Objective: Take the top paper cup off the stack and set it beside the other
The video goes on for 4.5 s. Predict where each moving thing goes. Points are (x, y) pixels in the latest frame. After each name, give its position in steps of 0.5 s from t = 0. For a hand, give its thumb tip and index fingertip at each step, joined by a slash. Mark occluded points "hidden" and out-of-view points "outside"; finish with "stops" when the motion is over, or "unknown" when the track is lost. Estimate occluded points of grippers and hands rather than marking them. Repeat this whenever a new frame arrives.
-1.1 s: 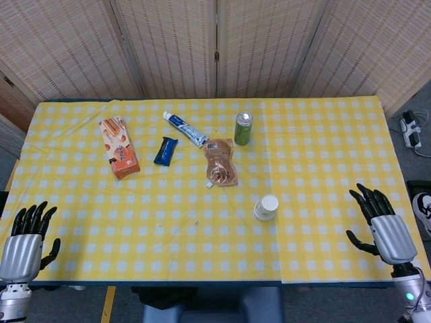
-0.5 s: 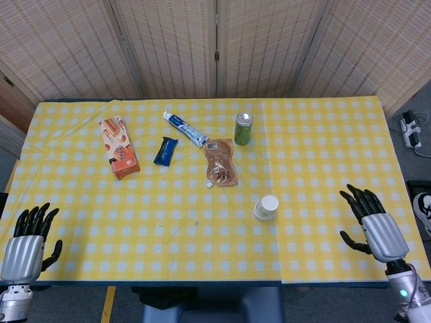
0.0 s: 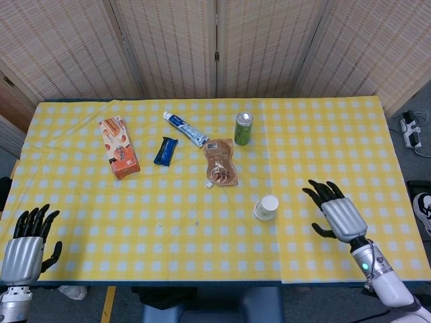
white paper cup: (266, 207) (266, 207) (266, 207) (266, 206) (267, 205) (269, 203) (294, 194) (296, 205) (292, 207) (293, 207)
right robot hand: (313, 224)/(303, 189) (282, 217)/(271, 187) (273, 215)/(262, 190) (273, 212)/(263, 191) (273, 211)/(264, 192) (277, 209)/(268, 188) (303, 201)/(296, 180) (304, 210)/(298, 191) (300, 212)/(293, 192) (302, 211)/(294, 190)

